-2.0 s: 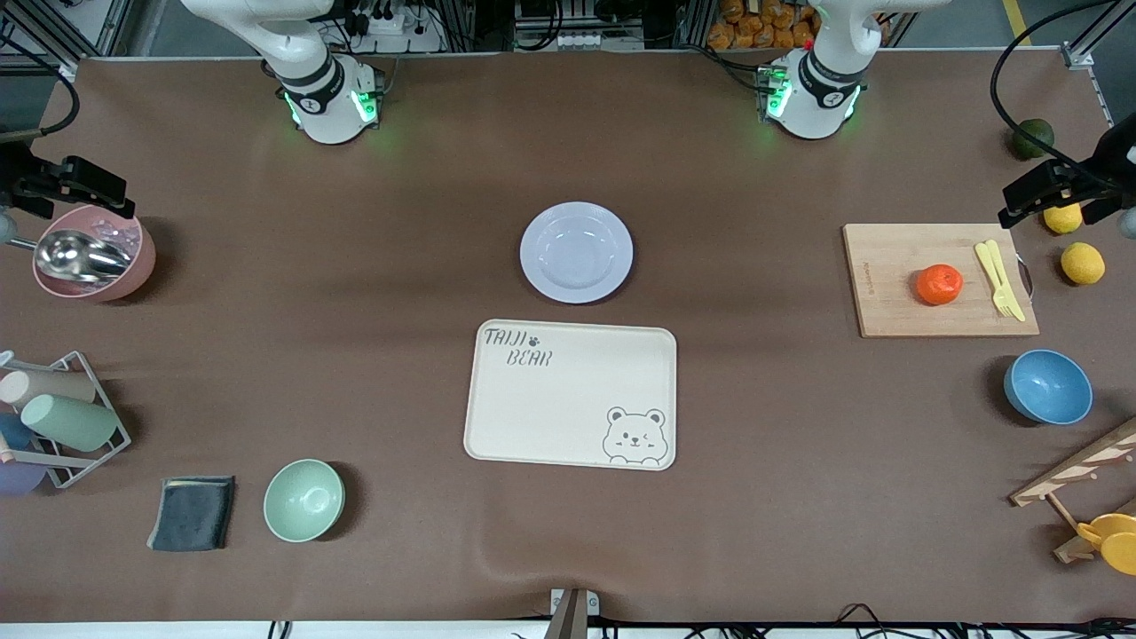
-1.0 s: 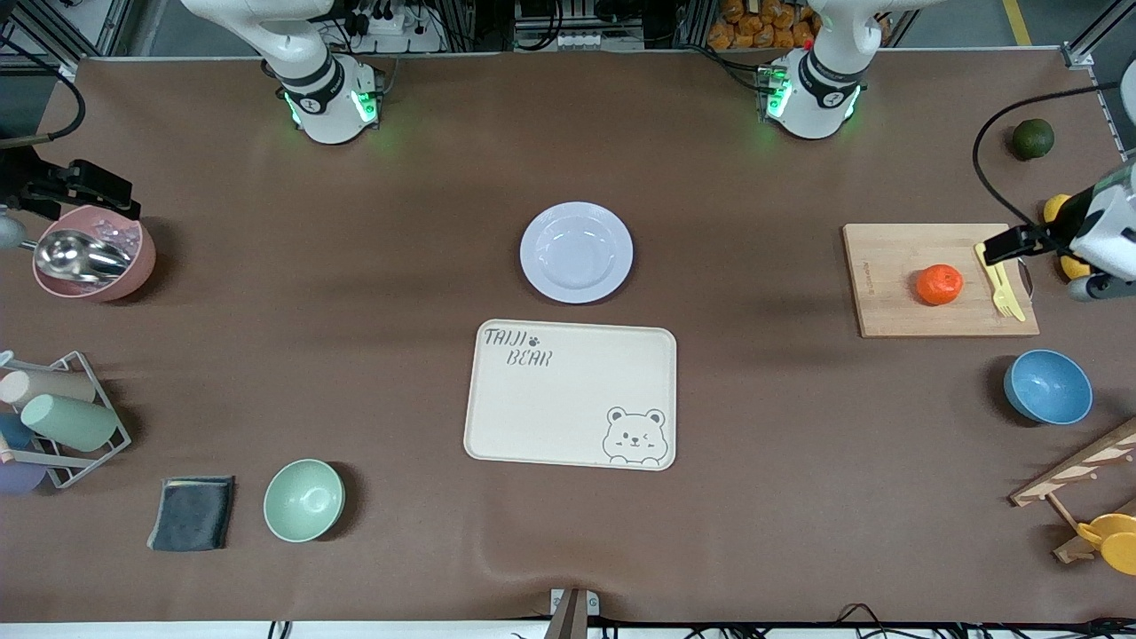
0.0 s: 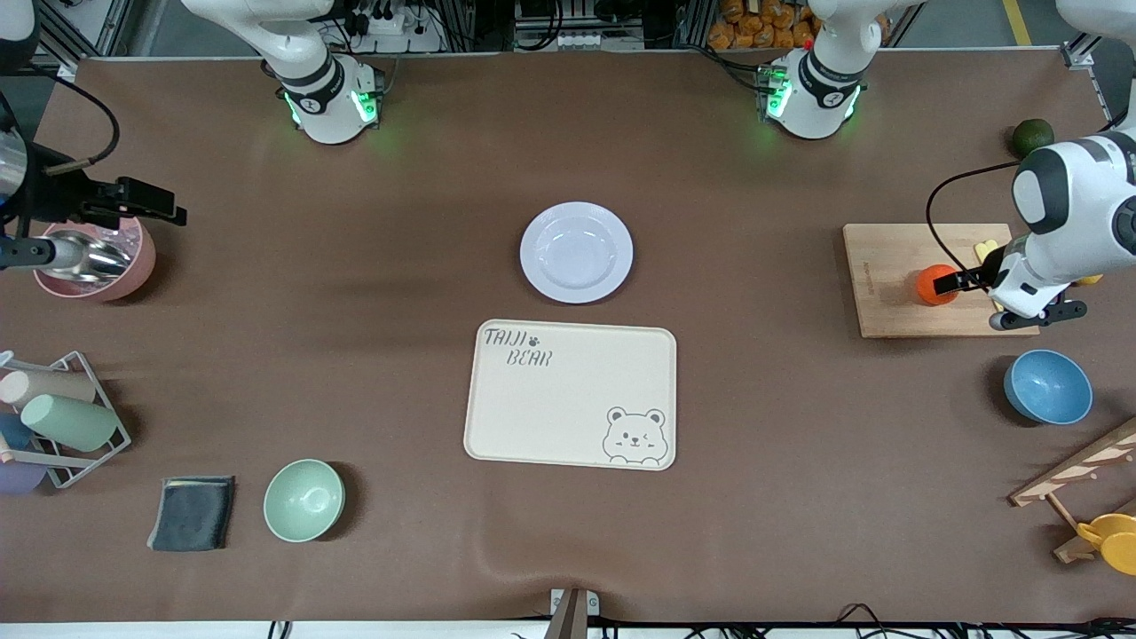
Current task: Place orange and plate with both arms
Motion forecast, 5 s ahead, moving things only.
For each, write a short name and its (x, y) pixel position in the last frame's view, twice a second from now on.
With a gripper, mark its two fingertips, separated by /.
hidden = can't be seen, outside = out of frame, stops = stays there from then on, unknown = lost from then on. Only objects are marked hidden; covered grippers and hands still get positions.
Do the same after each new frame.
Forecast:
orange: (939, 284) (937, 284) (937, 284) (928, 286) (879, 298) (830, 311) (768, 314) (653, 277) hidden hidden hidden
robot's left gripper: (940, 290)/(988, 280) (931, 290)/(977, 280) (920, 293)/(964, 284) (918, 292)/(958, 285) (917, 295)/(950, 290) (868, 327)/(908, 327) (744, 322)/(781, 318) (628, 281)/(663, 270) (570, 265)/(601, 252) (565, 260)/(595, 248) (559, 264)/(598, 248)
robot's right gripper: (124, 223)/(185, 219) (170, 240)/(222, 236) (207, 251)/(253, 247) (233, 259)/(274, 257) (261, 265)/(296, 265) (297, 272)/(322, 274) (332, 273)/(350, 274) (366, 275)/(382, 275) (393, 279)/(410, 277) (419, 285)/(433, 281) (443, 286)/(459, 280)

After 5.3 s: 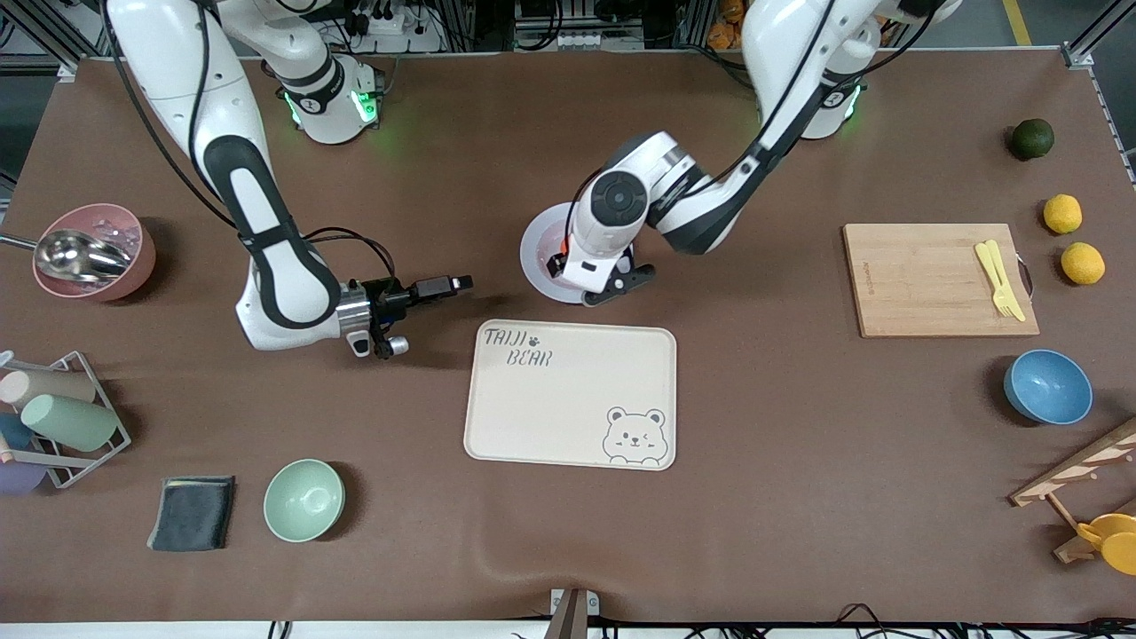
orange: (579, 250) (579, 250) (579, 250) (579, 250) (579, 250) (586, 256) (597, 258) (598, 272) (587, 304) (575, 335) (570, 362)
white round plate: (577, 252) (577, 252) (577, 252) (577, 252) (577, 252) (580, 252) (583, 251) (582, 262) (571, 292) (561, 321) (558, 346)
robot's left gripper: (564, 270)/(605, 251) (669, 293)/(719, 270) (824, 310)/(878, 287) (935, 272)/(999, 254) (965, 231)/(1038, 221) (968, 224)/(1044, 220) (964, 224)/(1040, 221) (963, 225)/(1038, 221) (959, 226)/(1034, 222) (954, 230)/(1028, 227) (951, 231)/(1025, 228)
robot's right gripper: (457, 287)/(472, 280) (490, 285)/(505, 278) (504, 282)/(520, 276) (514, 276)/(529, 270) (520, 272)/(532, 267) (539, 263)/(542, 261) (542, 263)/(543, 262) (552, 254)/(552, 254) (550, 270)/(551, 270) (515, 313)/(516, 312) (513, 356)/(514, 356)

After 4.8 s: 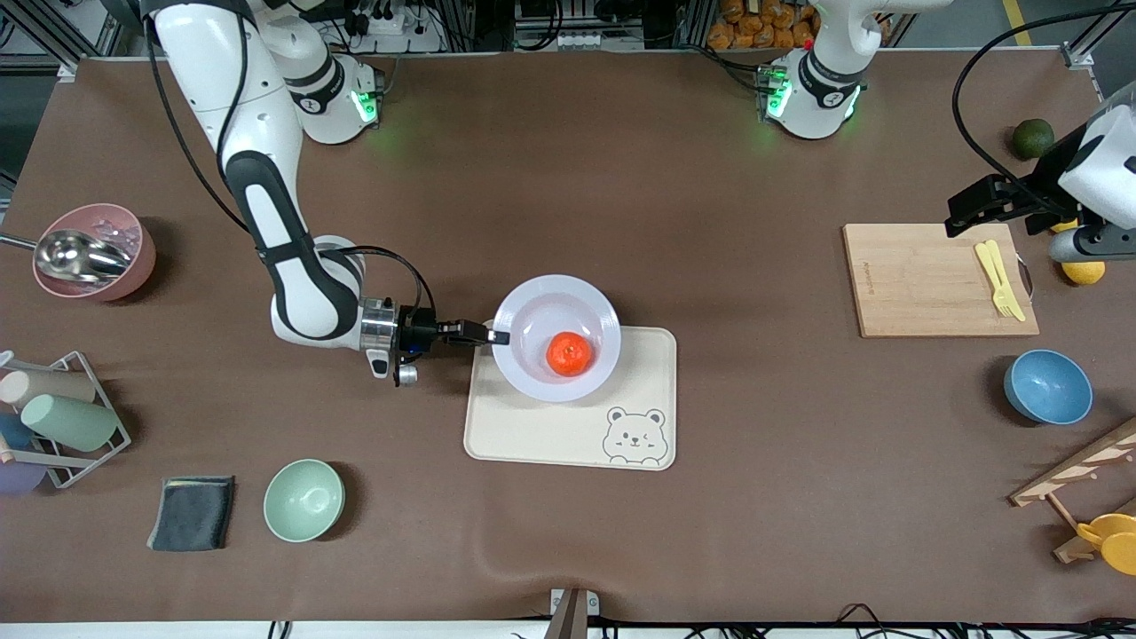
orange: (568, 353) (572, 373) (577, 393) (580, 410) (577, 407) stops
white round plate: (556, 337) (561, 357) (566, 376) (570, 392) stops
robot's right gripper: (511, 339)/(511, 339) (525, 376)/(525, 375) (529, 385)/(530, 385) (527, 386)/(527, 386) (515, 385)/(527, 385) (505, 377)/(521, 381) (489, 372)/(511, 382) (437, 357)/(469, 367) (332, 330)/(374, 334) (243, 330)/(294, 329) (128, 332)/(183, 320)

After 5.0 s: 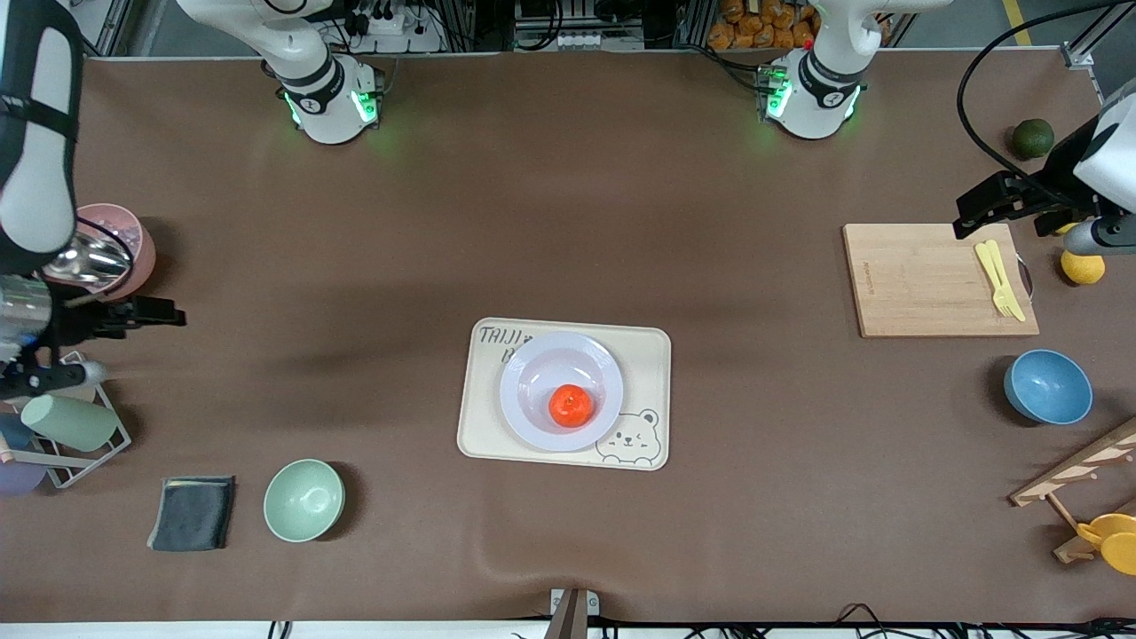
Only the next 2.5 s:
robot's left gripper: (960, 233)/(1034, 229) (957, 220)/(1033, 217) (955, 211)/(1031, 209) stops
robot's right gripper: (126, 331)/(181, 319) (66, 269)/(128, 259) (68, 224)/(135, 222) (86, 241)/(155, 239) (83, 243)/(151, 242) (67, 242)/(136, 242)

